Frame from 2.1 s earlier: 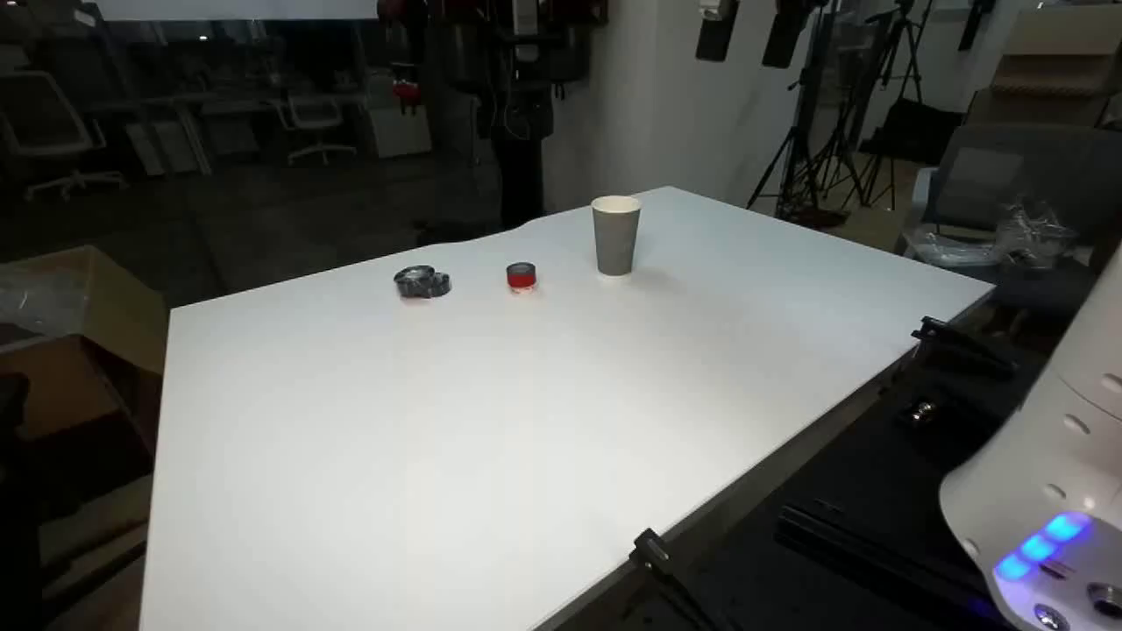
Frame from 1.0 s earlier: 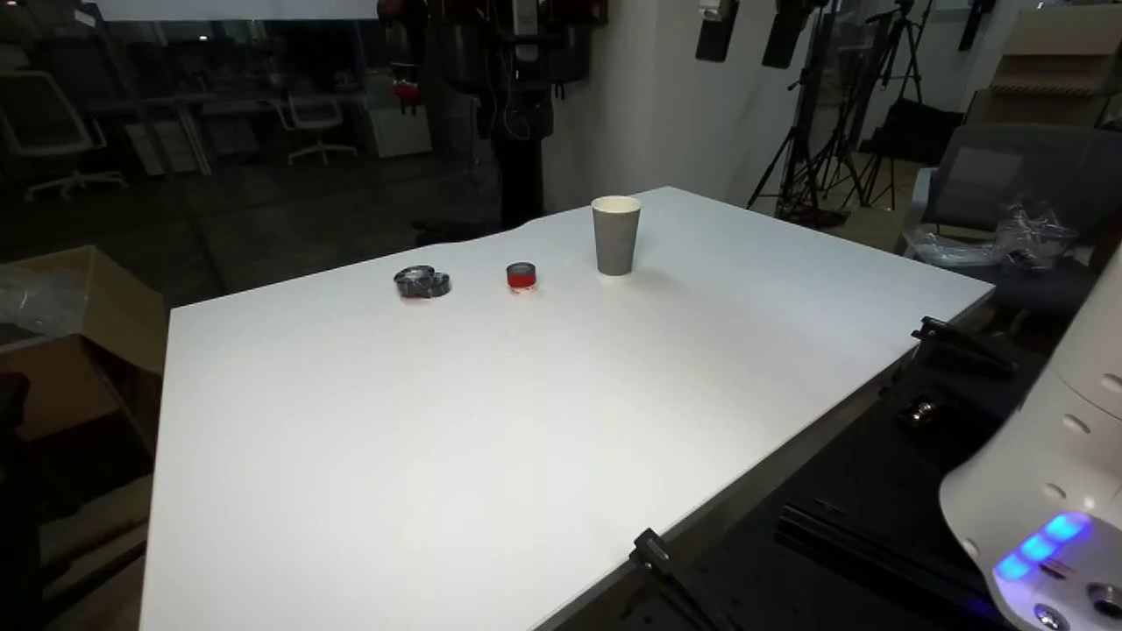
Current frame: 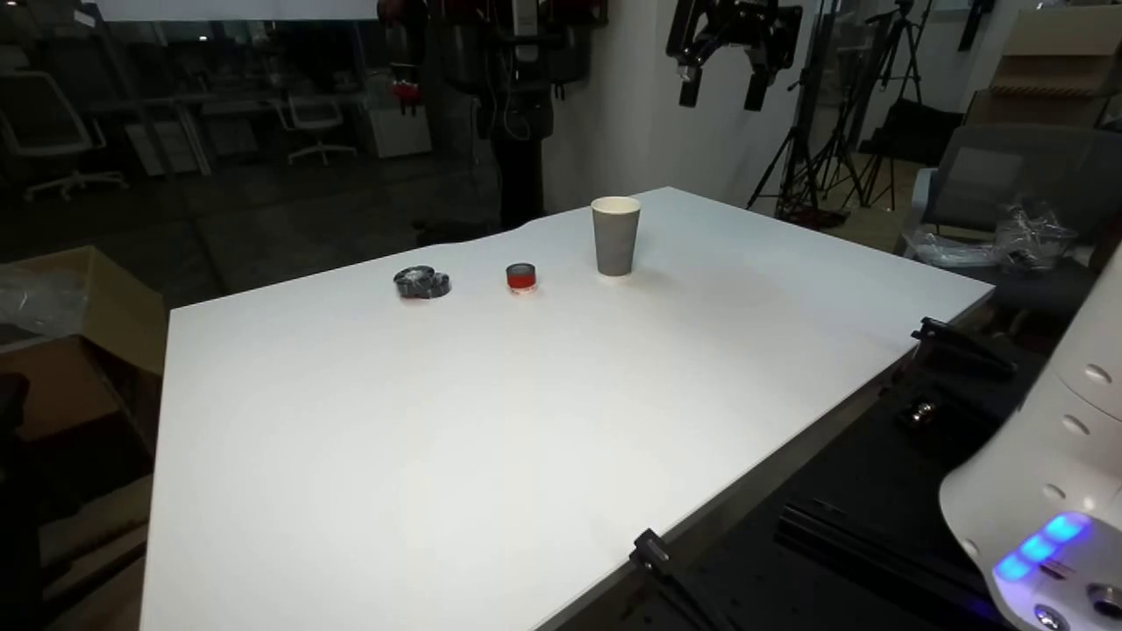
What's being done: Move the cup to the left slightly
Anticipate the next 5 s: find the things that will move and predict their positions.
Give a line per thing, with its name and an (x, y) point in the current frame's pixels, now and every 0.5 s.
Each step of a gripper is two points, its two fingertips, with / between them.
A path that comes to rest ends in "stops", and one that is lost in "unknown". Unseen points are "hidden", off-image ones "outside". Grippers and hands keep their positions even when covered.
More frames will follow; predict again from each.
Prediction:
gripper: (749, 108)/(689, 105) (747, 109)/(687, 106) (718, 119)/(659, 117) (708, 155)/(653, 157) (698, 162)/(645, 163) (672, 177)/(623, 179) (656, 188)/(609, 190) (643, 194)/(596, 195) (643, 195)/(595, 193) (646, 176)/(596, 171) (658, 181)/(607, 176)

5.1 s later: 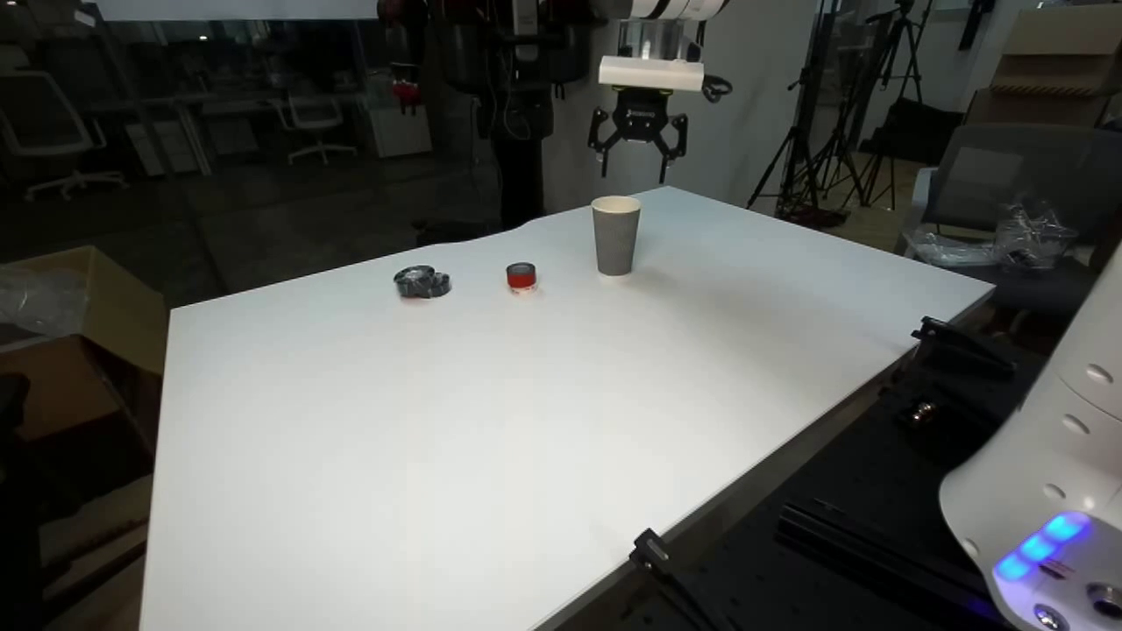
gray paper cup: (615, 235) (615, 235) (615, 235) (615, 235) (615, 235) (615, 235) (613, 235) (605, 237) (596, 239) (588, 245) (582, 255)
gripper: (659, 181)/(607, 175) (683, 183)/(632, 176) (696, 198)/(647, 191) (678, 203)/(630, 198) (652, 202)/(604, 199) (654, 208)/(612, 205) (644, 216)/(626, 215) (635, 218)/(632, 218) (627, 218)/(625, 218) (606, 227)/(604, 227) (606, 238)/(604, 238)

